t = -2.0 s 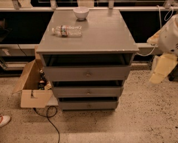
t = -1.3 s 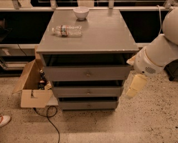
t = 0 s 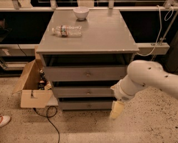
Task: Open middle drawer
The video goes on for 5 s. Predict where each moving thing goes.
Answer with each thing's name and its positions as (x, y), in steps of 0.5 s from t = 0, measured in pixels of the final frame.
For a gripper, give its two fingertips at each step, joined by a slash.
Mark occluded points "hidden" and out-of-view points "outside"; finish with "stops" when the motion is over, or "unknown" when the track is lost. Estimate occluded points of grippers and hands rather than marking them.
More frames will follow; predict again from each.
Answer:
robot gripper: (111, 88)/(112, 118) (107, 91)/(108, 119) (106, 89)/(106, 116) (107, 85)/(106, 111) (107, 83)/(105, 106) (106, 81)/(103, 103) (104, 82)/(101, 100) (102, 84)/(100, 97) (102, 89)/(102, 96) (103, 89)/(102, 97) (102, 87)/(101, 101)

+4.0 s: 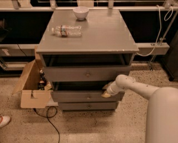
gray wooden drawer: (88, 92) (88, 92) (88, 92) (88, 92) (88, 93) (88, 95) (88, 99) stops
robot gripper: (102, 89)/(102, 96) (103, 89)/(102, 97) (102, 87)/(101, 101) (103, 85)/(103, 105) (103, 89)/(104, 106) (104, 95)/(105, 106) (105, 103)/(106, 110) (105, 103)/(106, 110) (105, 103)/(106, 111) stops

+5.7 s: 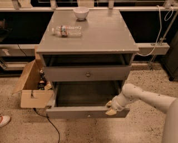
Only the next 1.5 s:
robot gripper: (105, 105)/(106, 113) (105, 105)/(106, 113) (108, 104)/(110, 119) (110, 102)/(113, 124)

